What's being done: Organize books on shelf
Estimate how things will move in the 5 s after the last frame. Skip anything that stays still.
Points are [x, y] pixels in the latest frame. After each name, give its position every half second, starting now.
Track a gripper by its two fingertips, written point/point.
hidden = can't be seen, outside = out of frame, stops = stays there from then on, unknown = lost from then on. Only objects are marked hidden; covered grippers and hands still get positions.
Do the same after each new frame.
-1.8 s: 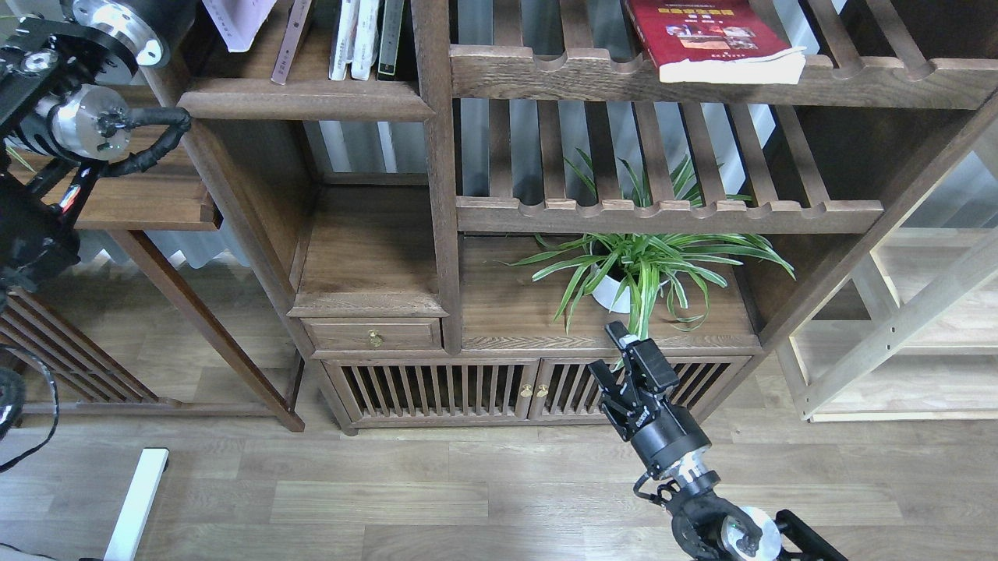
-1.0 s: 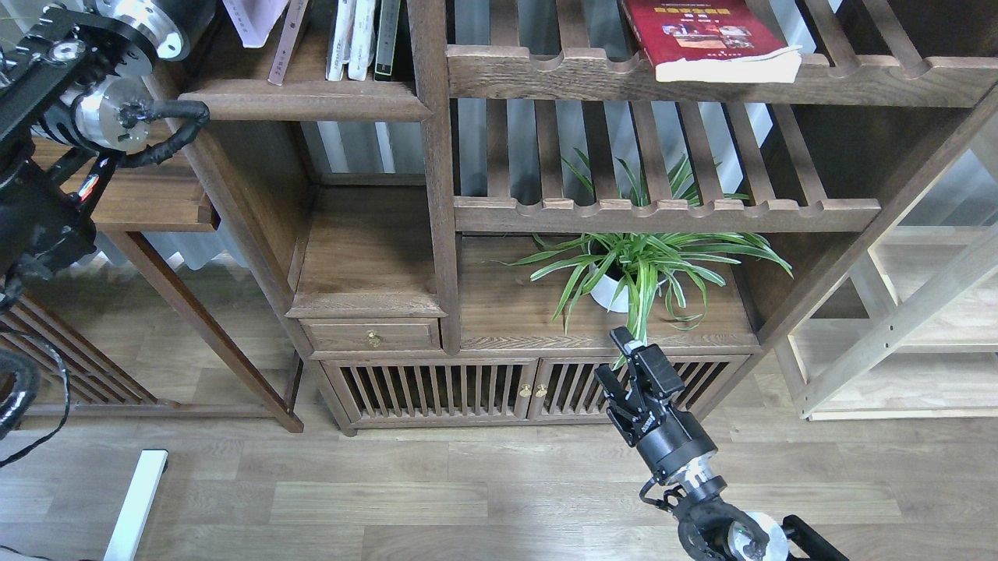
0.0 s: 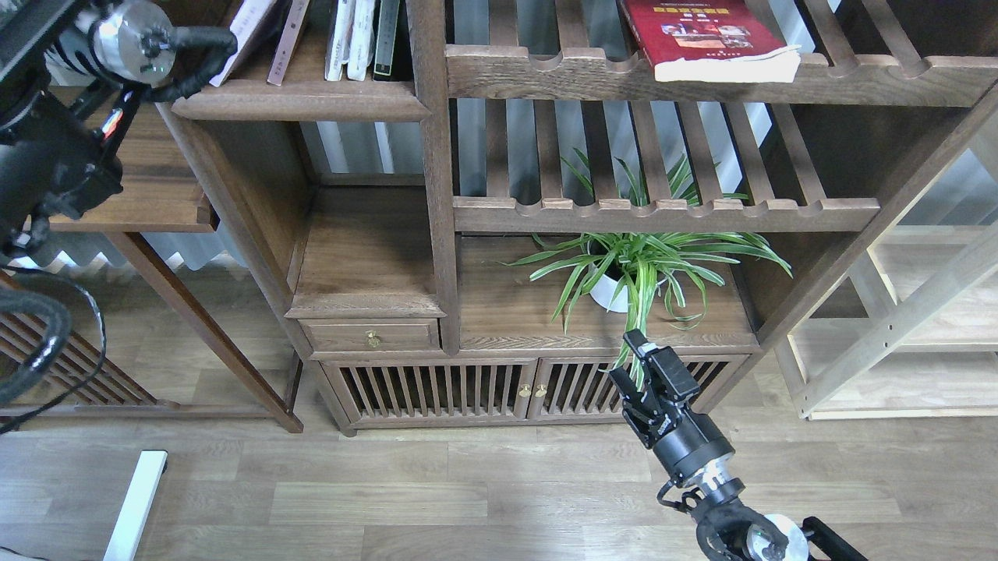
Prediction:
red book: [709, 31] [709, 31] [709, 31] [709, 31] [709, 31] [709, 31] [709, 31] [709, 31] [709, 30] [709, 22] [720, 14]
robot's left gripper: outside outside outside outside outside/[362, 14] [371, 36]/[424, 126] [388, 111]/[425, 193] [381, 178]/[406, 253] [378, 215]/[402, 287] stops
robot's right gripper: [643, 345]/[590, 366] [698, 317]/[642, 331] [772, 267]/[710, 269] [772, 227]/[709, 229] [782, 143]/[712, 152] [765, 131]/[698, 142] [755, 109]/[689, 121] [737, 87]/[672, 102] [726, 58]/[676, 70] [713, 48]/[688, 53] [704, 51]/[700, 52]

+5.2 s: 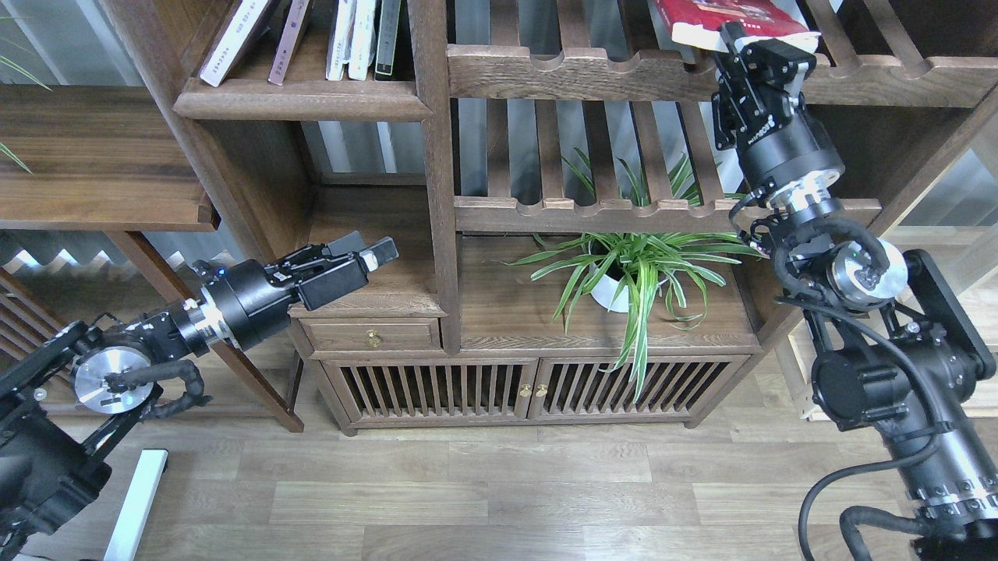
red book: [728, 12] [759, 16] [714, 40] [705, 42] [649, 41] [616, 44] [575, 56] [575, 56] [572, 53] [568, 52] [563, 54]
robot's left gripper: [371, 209]/[398, 281] [357, 146]/[410, 214] [374, 66]/[444, 127] [402, 45]/[465, 110] [395, 32]/[458, 94] [421, 14]/[486, 69] [446, 19]/[507, 72] [462, 20]/[520, 77] [505, 36]/[555, 105] [505, 29]/[553, 94] [541, 40]/[555, 59]
robot's right gripper: [712, 44]/[709, 45] [730, 34]/[730, 34] [697, 86]/[697, 86] [689, 90]/[689, 90] [638, 95]/[638, 95] [607, 95]/[607, 95] [573, 114]/[573, 114] [571, 113]/[571, 113] [568, 108]/[568, 108] [540, 113]/[540, 113] [541, 115]/[541, 115]

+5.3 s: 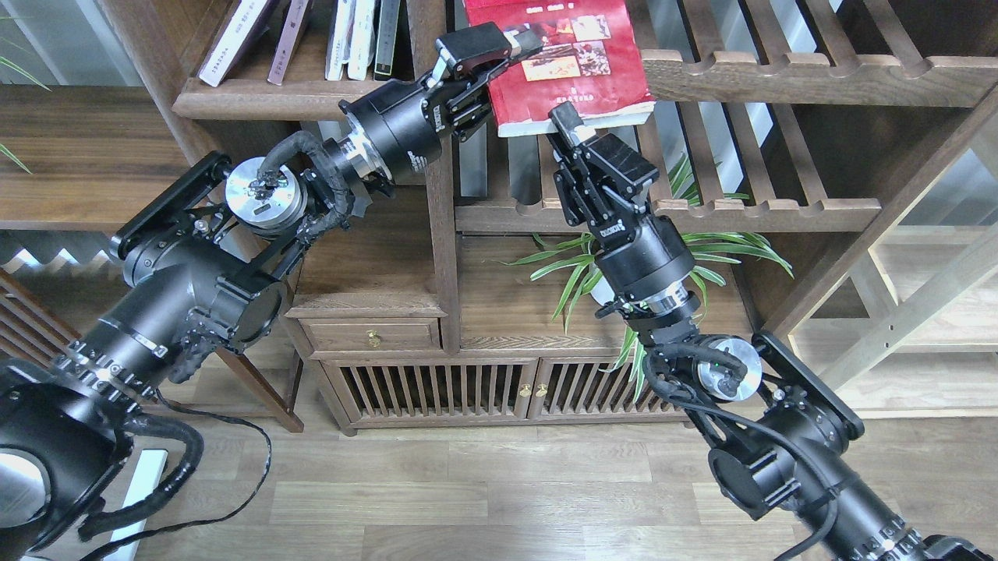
red book: [560, 55] [562, 53] [564, 52] [595, 62] [646, 93] [620, 110] [522, 103] [340, 79] [152, 49] [65, 33] [44, 15]
robot's left gripper: [553, 48]/[556, 52] [556, 48]/[558, 50] [552, 50]/[554, 52] [579, 62]/[581, 64] [657, 118]/[658, 121] [602, 153]/[603, 159] [514, 127]/[514, 129] [315, 79]/[315, 79] [94, 20]/[94, 20] [19, 17]/[19, 17] outside
robot's right gripper: [544, 114]/[541, 115] [564, 108]/[539, 121] [647, 72]/[581, 96] [758, 89]/[689, 98] [766, 120]/[701, 125] [762, 139]/[699, 143] [754, 146]/[691, 150] [744, 152]/[682, 158] [706, 162]/[647, 173] [698, 179]/[640, 190] [686, 187]/[629, 200]

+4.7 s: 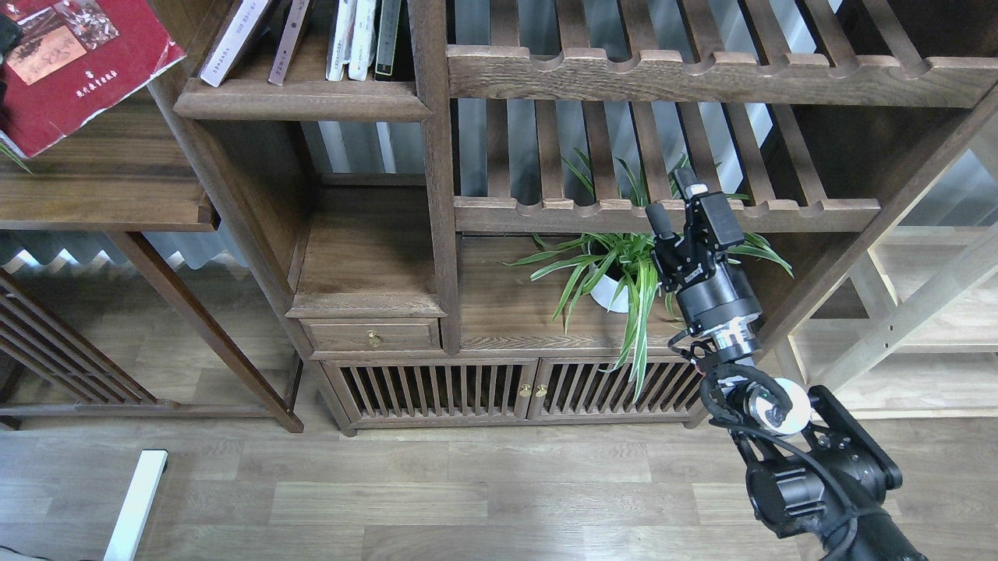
red book: [56, 31] [34, 3] [102, 2] hidden hidden hidden hidden hidden hidden hidden hidden
robot's left gripper: [20, 13]/[20, 13] outside outside outside outside outside outside outside outside outside outside
robot's right gripper: [685, 187]/[628, 199] [687, 187]/[629, 201] [697, 191]/[640, 204] [704, 203]/[647, 215] [712, 206]/[654, 218] [718, 210]/[661, 222] [724, 210]/[668, 222] [743, 204]/[685, 216] [746, 212]/[688, 223] [746, 219]/[688, 230] [748, 221]/[690, 231]

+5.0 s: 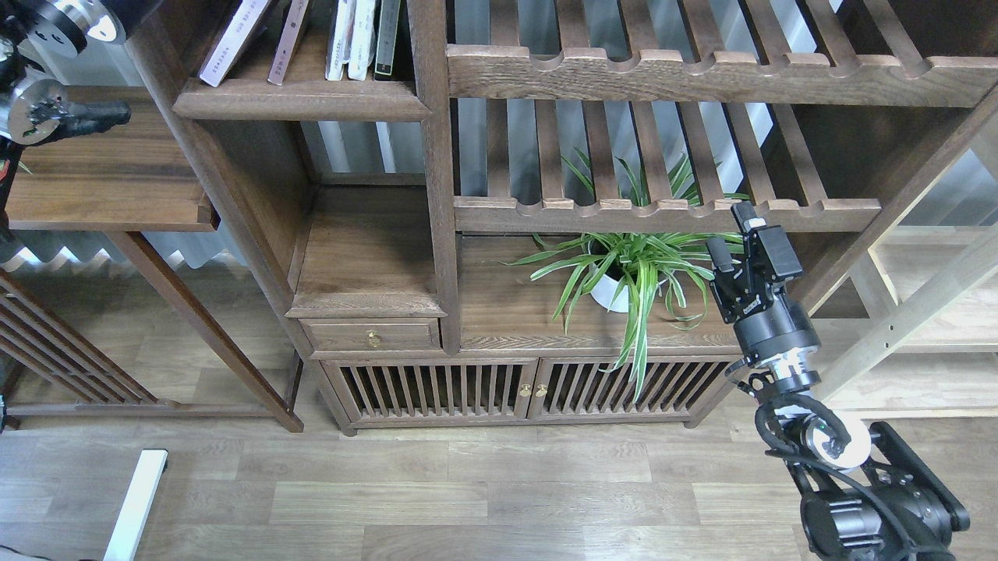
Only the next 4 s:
robot's left gripper: outside outside outside outside outside outside outside outside [367, 45]/[453, 110]
robot's right gripper: [748, 221]/[690, 231] [755, 219]/[697, 228] [754, 216]/[696, 226] [754, 215]/[695, 225] [755, 214]/[697, 224] [746, 221]/[688, 232] [743, 234]/[685, 247] [725, 228]/[666, 242] [699, 206]/[639, 224]

